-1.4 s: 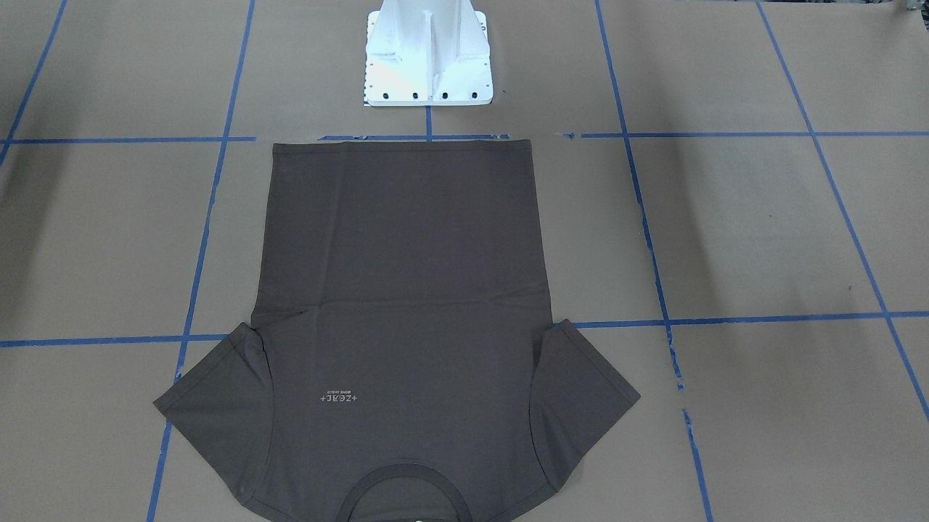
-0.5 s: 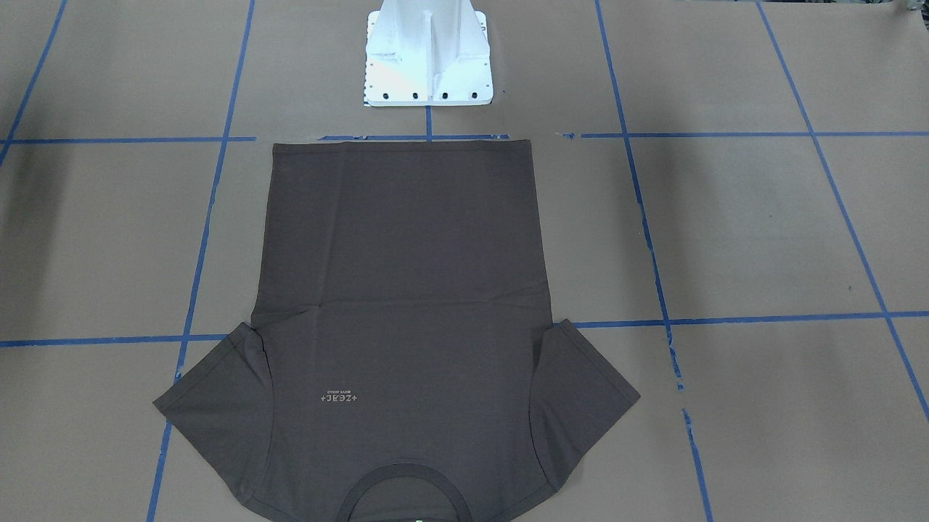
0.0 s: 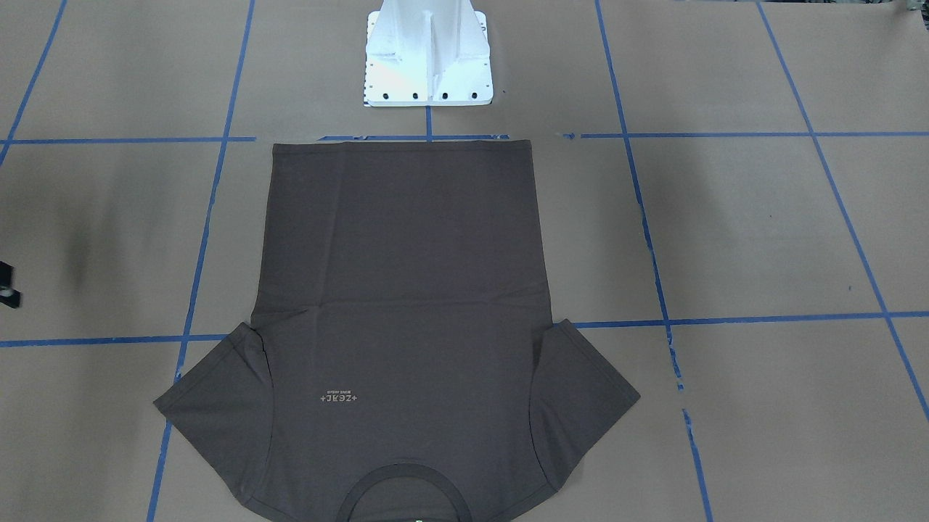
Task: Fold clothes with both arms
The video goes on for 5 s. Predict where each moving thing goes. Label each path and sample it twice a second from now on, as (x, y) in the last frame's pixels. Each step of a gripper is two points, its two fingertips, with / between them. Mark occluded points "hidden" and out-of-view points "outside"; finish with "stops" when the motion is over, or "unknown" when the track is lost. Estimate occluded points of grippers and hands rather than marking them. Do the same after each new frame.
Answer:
robot's right gripper: (17, 303)/outside (120, 372)/(57, 388) (179, 392)/(120, 405) (187, 394)/(129, 406) (191, 394)/(137, 405) (190, 399)/(147, 407) (187, 402)/(160, 408) (180, 406)/(179, 407) (224, 404)/(224, 404) (307, 402)/(306, 402) (345, 402)/(343, 403)

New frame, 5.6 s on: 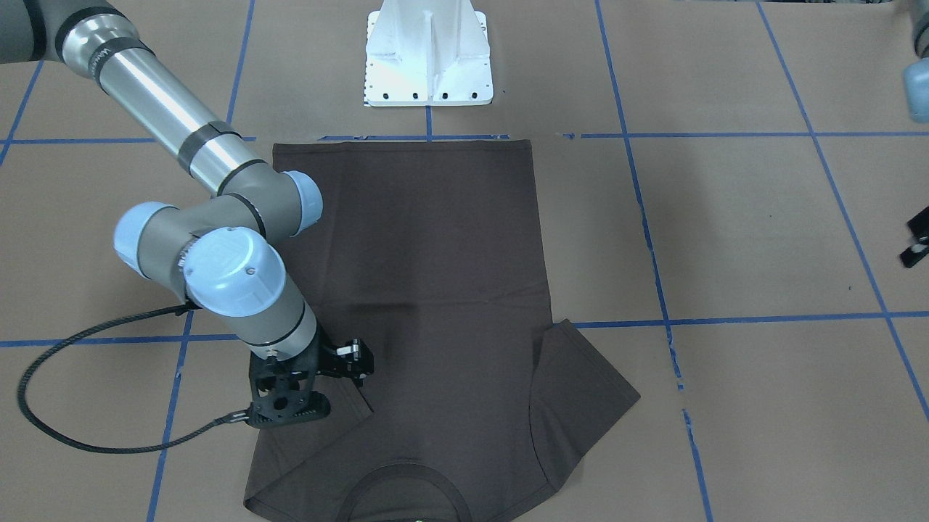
robot's left gripper: outside/(908, 264) (767, 318)/(710, 312) (658, 366)/(606, 369) (650, 394)/(600, 400) (653, 399)/(607, 405) (650, 397)/(605, 402) (649, 398)/(609, 402) (641, 400)/(615, 403) (624, 401)/(622, 402) (594, 401)/(593, 401) (501, 389)/(499, 390)
robot's right gripper: (356, 383)/(304, 393) (272, 318)/(210, 322) (247, 290)/(185, 293) (255, 285)/(193, 289) stops

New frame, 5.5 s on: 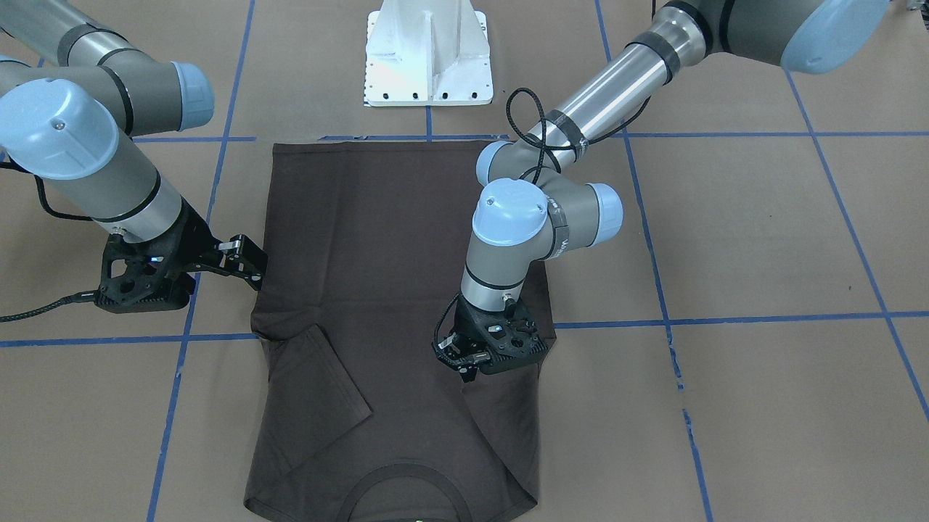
robot's left gripper: (467, 378)/(465, 378) (453, 374)/(452, 374) (450, 376)/(446, 377) (448, 355)/(410, 359) (497, 296)/(442, 297) (567, 234)/(513, 228) (570, 224)/(516, 217) stops
robot's right gripper: (258, 285)/(197, 289) (256, 286)/(195, 290) (255, 287)/(194, 291) (256, 286)/(196, 289) (285, 250)/(231, 252) (300, 173)/(254, 172) (279, 155)/(237, 154) (298, 157)/(256, 155) (304, 156)/(262, 153) (299, 154)/(269, 152) (296, 152)/(275, 151)

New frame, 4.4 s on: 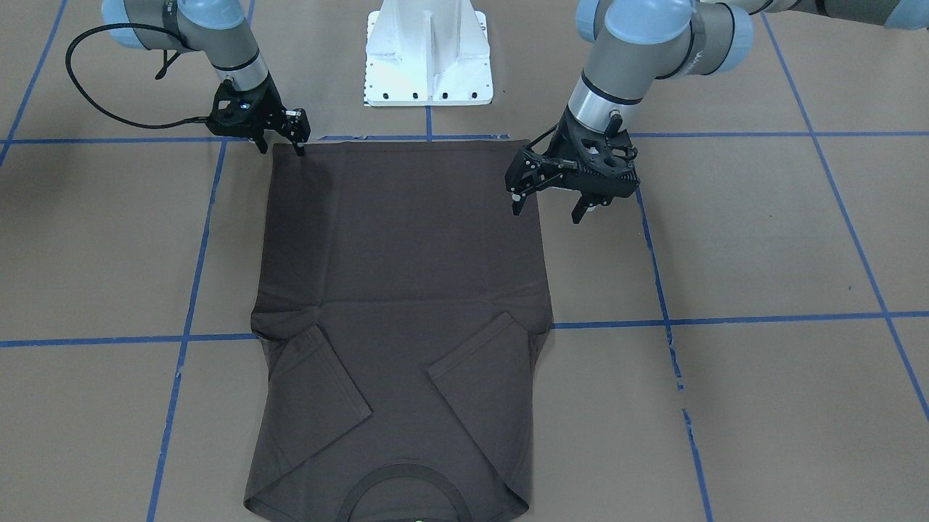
robot's left gripper: (571, 221)/(517, 213) (572, 222)/(517, 213) (571, 221)/(517, 213) (573, 216)/(520, 210) (548, 158)/(504, 162) (539, 141)/(500, 151) (541, 147)/(506, 158) (539, 147)/(507, 156) (540, 146)/(511, 156) (532, 149)/(517, 154) (527, 150)/(520, 152)
robot's right gripper: (302, 153)/(265, 151) (297, 153)/(272, 151) (290, 148)/(285, 148) (294, 141)/(293, 141) (300, 138)/(299, 138) stops

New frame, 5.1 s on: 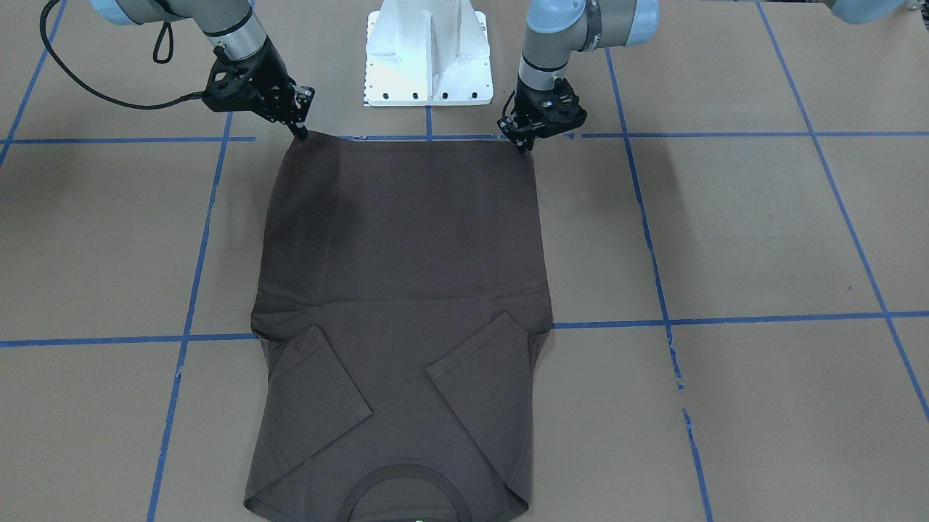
dark brown T-shirt: (399, 335) (406, 308) (412, 281) (413, 264) (409, 257) (405, 253) (401, 289) (401, 295) (402, 300) stops
robot's left gripper: (526, 150)/(521, 151) (524, 138)/(523, 139) (525, 97)/(524, 97) (528, 65)/(528, 65) (525, 55)/(524, 55) (538, 97)/(538, 97) (555, 175)/(554, 175) (569, 247)/(569, 247) (573, 296)/(573, 296) (562, 315)/(561, 315) (553, 322)/(552, 322)
robot's right gripper: (304, 137)/(303, 137) (302, 136)/(301, 136) (301, 102)/(299, 102) (283, 41)/(282, 41) (291, 48)/(290, 49) (298, 127)/(297, 128) (259, 213)/(258, 213) (252, 271)/(250, 271) (251, 311)/(250, 310) (259, 336)/(258, 336) (262, 340)/(261, 339)

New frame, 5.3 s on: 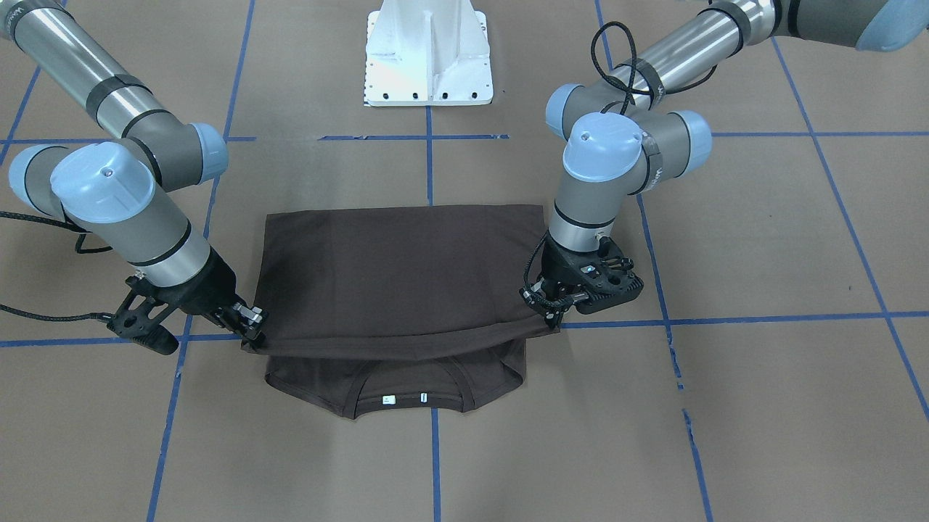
dark brown T-shirt: (402, 304) (402, 304) (402, 304) (402, 304) (402, 304) (393, 290) (379, 265) (364, 241) (355, 225) (348, 213) (342, 202)
robot's left gripper: (551, 324)/(550, 325) (556, 323)/(543, 326) (572, 307)/(524, 320) (567, 300)/(516, 313) (565, 298)/(514, 310) (565, 298)/(515, 310) (566, 298)/(515, 310) (567, 296)/(516, 308) (565, 291)/(515, 302) (547, 245)/(501, 255) (515, 195)/(478, 207)
robot's right gripper: (260, 342)/(258, 342) (261, 342)/(258, 342) (295, 310)/(260, 304) (290, 247)/(248, 242) (295, 227)/(253, 224) (291, 221)/(275, 220) (274, 210)/(274, 210) (284, 146)/(284, 146) (287, 77)/(286, 77) (308, 88)/(278, 92) (293, 126)/(252, 130)

